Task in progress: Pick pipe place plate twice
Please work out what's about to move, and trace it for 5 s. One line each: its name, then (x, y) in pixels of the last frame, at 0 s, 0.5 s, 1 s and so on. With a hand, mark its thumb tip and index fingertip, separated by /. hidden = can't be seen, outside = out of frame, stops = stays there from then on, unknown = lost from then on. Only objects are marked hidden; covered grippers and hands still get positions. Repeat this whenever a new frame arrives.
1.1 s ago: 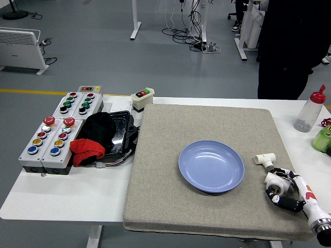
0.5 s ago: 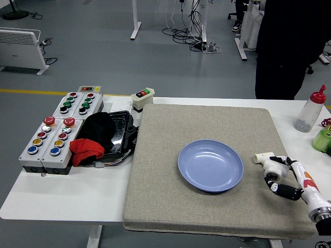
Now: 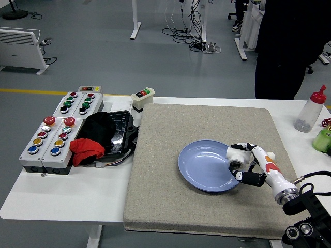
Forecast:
white pipe tee with threaded socket: (238, 158) (222, 167) (223, 163) (228, 163) stops
white pipe tee with metal stem: (265, 161) (265, 161) (265, 161) (265, 161) (266, 161) (267, 160) (250, 144) (206, 148) (195, 168) stops
robot hand: (230, 168)/(231, 146) (215, 178)/(214, 154) (233, 167)/(240, 137) (257, 165)/(266, 137) (257, 167)/(260, 146) (261, 165)/(260, 152) (244, 149)/(242, 137) (201, 154)/(196, 140) (192, 174)/(186, 152) (208, 154)/(217, 119) (266, 124)/(285, 103)

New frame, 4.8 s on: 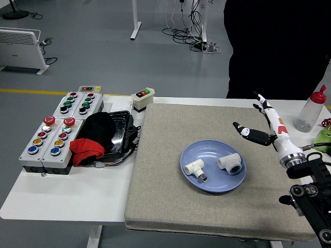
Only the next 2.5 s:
white pipe tee with threaded socket: (230, 163) (230, 163) (230, 163) (230, 163) (266, 177) (278, 185)
robot hand: (234, 123)/(254, 92) (303, 128)/(319, 118) (319, 142)/(328, 140) (323, 141)/(330, 139) stops
human hand: outside outside outside (227, 142)/(214, 147) (275, 177)/(265, 179) (228, 181)/(219, 181)

